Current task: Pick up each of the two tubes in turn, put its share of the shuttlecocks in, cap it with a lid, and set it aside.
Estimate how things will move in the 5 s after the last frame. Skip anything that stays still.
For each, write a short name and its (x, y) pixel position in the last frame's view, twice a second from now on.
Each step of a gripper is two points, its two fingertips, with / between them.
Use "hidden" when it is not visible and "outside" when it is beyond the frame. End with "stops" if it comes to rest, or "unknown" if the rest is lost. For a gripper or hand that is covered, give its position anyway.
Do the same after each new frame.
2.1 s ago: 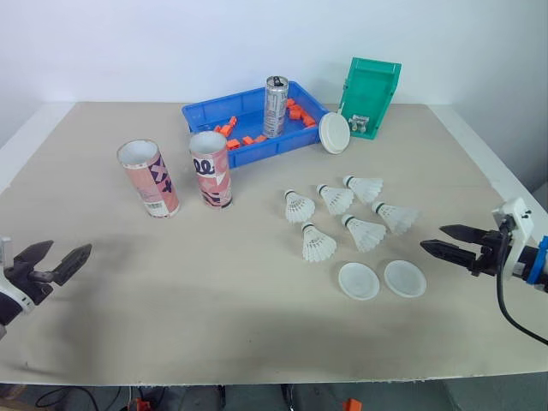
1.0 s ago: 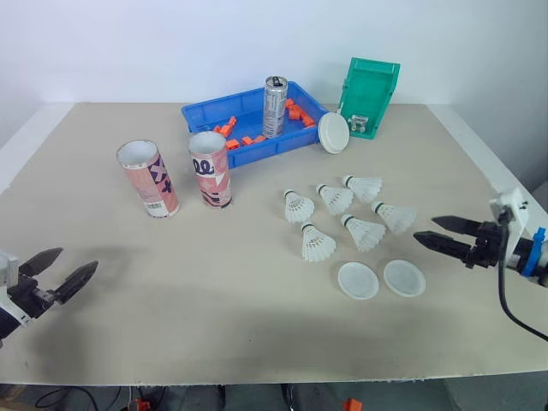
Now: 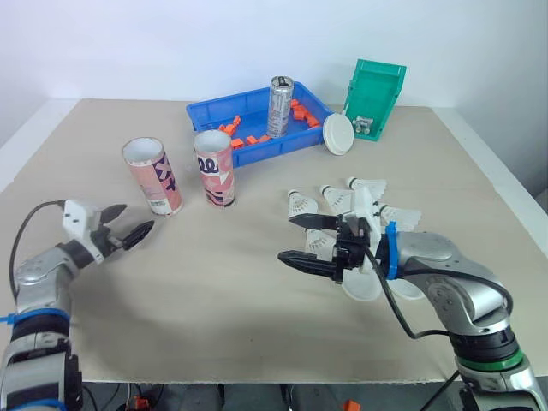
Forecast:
pink tube with purple cross pattern: (153, 177) (158, 176) (167, 176) (166, 200) (163, 229) (163, 241) (164, 252) (166, 256) (170, 254) (174, 252) (176, 250)
white shuttlecock: (317, 242) (317, 242) (317, 242) (317, 242) (317, 242) (320, 240) (322, 238) (319, 235) (284, 223) (240, 208) (202, 221)
left gripper: (127, 205)/(154, 221) (155, 190)/(182, 205) (167, 185)/(195, 198) (170, 204)/(188, 225) (171, 229)/(176, 261) (167, 241)/(170, 274) (163, 253)/(164, 288) (164, 257)/(164, 292) (168, 256)/(168, 291) (172, 254)/(171, 289) (174, 253)/(173, 288)
right gripper: (289, 219)/(277, 256) (278, 227)/(267, 267) (286, 229)/(272, 267) (302, 237)/(285, 271) (320, 247)/(300, 276) (319, 244)/(296, 266) (319, 240)/(293, 256) (316, 240)/(306, 247) (285, 230)/(280, 235) (245, 217)/(243, 222) (212, 215)/(220, 237)

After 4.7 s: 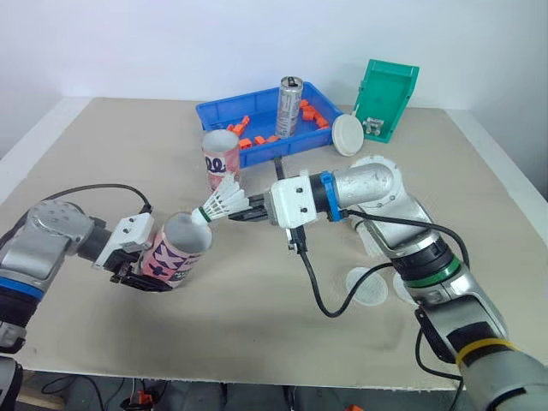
white shuttlecock: (223, 202) (188, 234) hidden hidden hidden hidden hidden hidden hidden hidden hidden
white shuttlecock: hidden hidden hidden hidden (310, 208) (281, 211) (244, 215) (207, 218) (184, 240) (185, 243) (188, 244)
white shuttlecock: (373, 237) hidden hidden hidden (377, 236) hidden hidden hidden (379, 239) (383, 241) (385, 241)
translucent white round lid: (367, 286) (367, 286) (367, 286) (367, 286) (367, 286) (368, 286) (370, 287) (371, 288) (371, 288) (377, 292) (377, 292)
left gripper: (174, 253)/(173, 289) (175, 253)/(174, 288) (174, 253)/(174, 288) (174, 254)/(174, 289) (174, 254)/(175, 290) (175, 254)/(175, 290) (176, 254)/(176, 289) (177, 253)/(177, 289) (178, 253)/(179, 289) (180, 255)/(181, 291) (183, 256)/(184, 292)
right gripper: (230, 212)/(228, 218) (201, 216)/(214, 250) (222, 216)/(232, 246) (256, 215)/(259, 233) (290, 213)/(285, 220) (274, 217)/(270, 221) (246, 221)/(244, 226) (218, 225)/(218, 231) (199, 216)/(219, 252) (349, 204)/(337, 228) (377, 241)/(363, 258)

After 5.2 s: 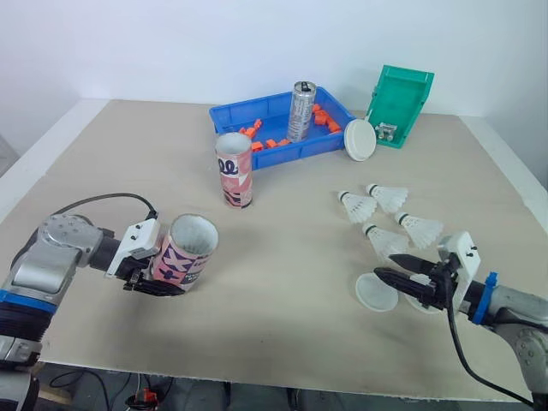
pink tube with purple cross pattern: (184, 253) (184, 253) (184, 253) (185, 253) (185, 253) (185, 252) (184, 252) (183, 252) (181, 252) (188, 250) (223, 235)
white shuttlecock: (386, 241) (385, 239) (361, 230) (276, 207) (227, 216) (200, 226) (191, 239) hidden hidden (193, 235) (222, 221)
left gripper: (184, 256)/(185, 292) (184, 256)/(186, 293) (184, 256)/(186, 293) (185, 255)/(187, 291) (185, 255)/(187, 291) (185, 255)/(186, 291) (185, 254)/(186, 290) (184, 254)/(187, 290) (182, 253)/(185, 289) (189, 252)/(193, 289) (237, 238)/(244, 272)
right gripper: (389, 256)/(373, 271) (385, 244)/(369, 254) (359, 238)/(354, 241) (280, 219)/(277, 224) (234, 226)/(235, 231) (206, 211)/(214, 232) (187, 204)/(201, 237) (178, 238)/(182, 245) (175, 238)/(178, 241) (231, 210)/(235, 215) (336, 233)/(348, 270)

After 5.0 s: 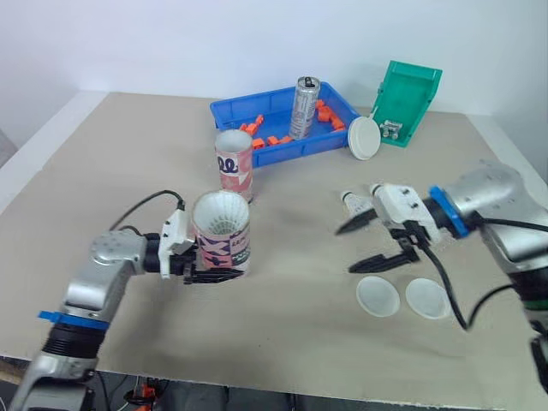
pink tube with purple cross pattern: (223, 235) (238, 242) (254, 250) (263, 253) (263, 252) (265, 254) (264, 254) (263, 254) stops
white shuttlecock: (222, 221) (238, 229) (254, 237) (263, 241) (264, 240) (266, 243) (266, 243) (265, 243) hidden hidden hidden
translucent white round lid: (378, 296) (376, 293) (375, 289) (371, 287) (310, 241) (265, 223) (271, 231) (270, 227) (271, 236) (267, 236) (264, 236)
left gripper: (237, 238)/(244, 272) (252, 244)/(258, 279) (266, 251)/(272, 285) (274, 253)/(279, 288) (273, 253)/(276, 288) (273, 256)/(273, 290) (273, 256)/(273, 290) (271, 256)/(271, 290) stops
right gripper: (336, 233)/(348, 270) (345, 247)/(354, 272) (355, 261)/(359, 274) (358, 269)/(359, 275) (301, 214)/(302, 221) (252, 196)/(254, 203) (260, 204)/(263, 210) (258, 200)/(261, 207) (262, 209)/(265, 217) (256, 197)/(261, 210) (250, 185)/(257, 203)

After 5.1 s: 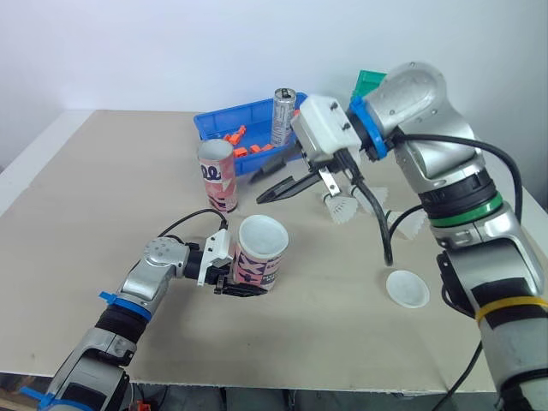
pink tube with purple cross pattern: (259, 255) (257, 256) (252, 259) (253, 259) (253, 259) (247, 262) (242, 260) (237, 256) (239, 254) stops
translucent white round lid: (263, 236) (260, 237) (254, 238) (256, 239) (256, 239) (247, 241) (241, 238) (236, 234) (238, 233) (237, 231) (234, 229)
left gripper: (267, 257)/(267, 292) (265, 257)/(265, 292) (259, 259)/(261, 294) (261, 259)/(264, 295) (261, 258)/(266, 295) (247, 259)/(248, 305) (231, 252)/(233, 298) (214, 243)/(218, 287) (208, 240)/(212, 284) (207, 237)/(212, 282) (206, 227)/(213, 273)
right gripper: (248, 182)/(256, 201) (252, 227)/(256, 231) (250, 241)/(254, 245) (224, 216)/(243, 235) (301, 200)/(311, 249) (288, 230)/(284, 273) (275, 238)/(269, 280) (263, 242)/(257, 282) (265, 242)/(256, 282) (261, 238)/(251, 277) (253, 236)/(243, 277)

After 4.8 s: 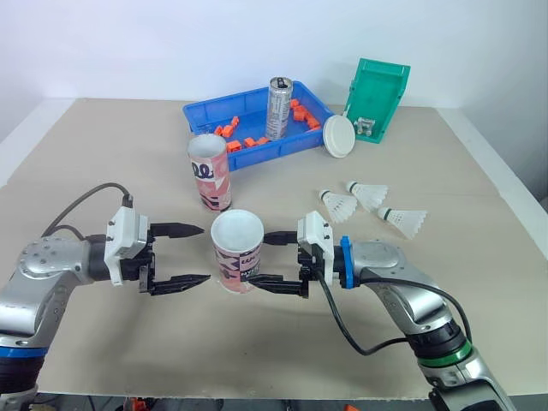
pink tube with purple cross pattern: (237, 253) (235, 251) (237, 250) (235, 243) (249, 236) (263, 229) (481, 146) (510, 193) (512, 195) (506, 194) (503, 191)
translucent white round lid: (237, 230) (233, 228) (236, 227) (232, 215) (251, 208) (270, 200) (509, 112) (539, 164) (544, 168) (540, 167) (530, 165)
left gripper: (205, 230)/(211, 276) (207, 224)/(215, 270) (206, 224)/(213, 270) (207, 224)/(214, 269) (210, 222)/(217, 266) (212, 219)/(221, 263) (256, 198)/(269, 235) (283, 195)/(297, 232) (279, 200)/(293, 236) (255, 213)/(270, 246) (205, 228)/(226, 247)
right gripper: (256, 239)/(245, 278) (251, 234)/(241, 276) (248, 236)/(240, 278) (243, 232)/(237, 272) (256, 229)/(247, 260) (269, 225)/(258, 248) (486, 143)/(460, 158) (515, 187)/(493, 200) (515, 200)/(481, 216) (501, 214)/(466, 228) (418, 204)/(393, 228)

